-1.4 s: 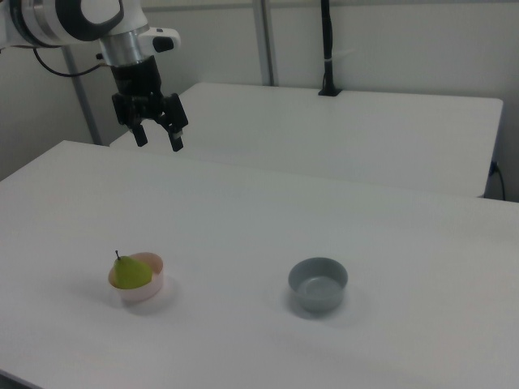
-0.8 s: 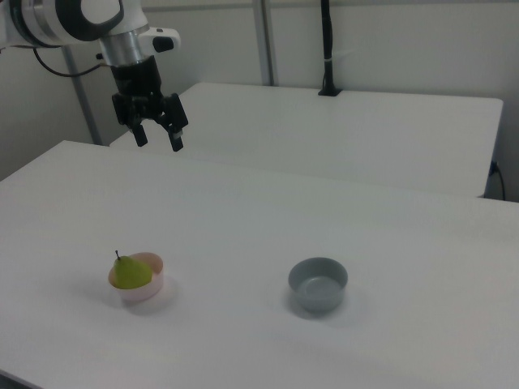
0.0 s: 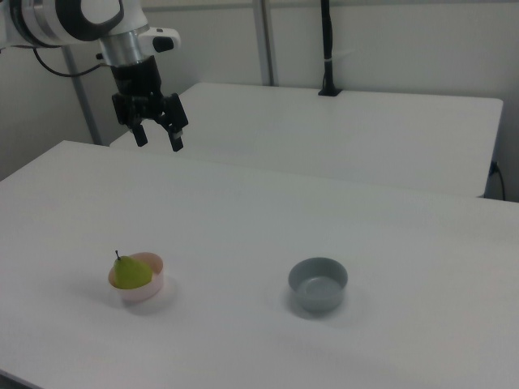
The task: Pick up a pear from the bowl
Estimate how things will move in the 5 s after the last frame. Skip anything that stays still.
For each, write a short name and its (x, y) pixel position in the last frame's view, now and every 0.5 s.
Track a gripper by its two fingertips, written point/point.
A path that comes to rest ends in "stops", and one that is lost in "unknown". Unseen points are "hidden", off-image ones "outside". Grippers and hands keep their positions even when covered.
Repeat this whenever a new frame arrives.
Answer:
gripper: (178, 150)/(146, 146) (178, 150)/(146, 146) (178, 150)/(146, 146) (179, 149)/(146, 145) (176, 152)/(140, 149) (168, 167)/(127, 167) (166, 215)/(123, 217) (140, 242)/(98, 247) (142, 268)/(107, 270) (140, 267)/(118, 270) (140, 266)/(119, 268)

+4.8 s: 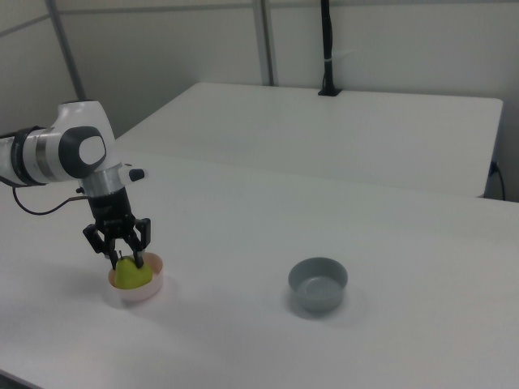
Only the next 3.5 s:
green pear: (132, 274) (134, 258) (142, 241) (191, 218) (216, 213) (222, 220) (226, 224) (226, 224)
gripper: (140, 267)/(119, 269) (142, 257)/(122, 259) (146, 227)/(126, 229) (200, 203)/(182, 203) (230, 215)/(213, 214) (235, 213)/(209, 212) (212, 164)/(181, 163) (179, 150)/(148, 144)

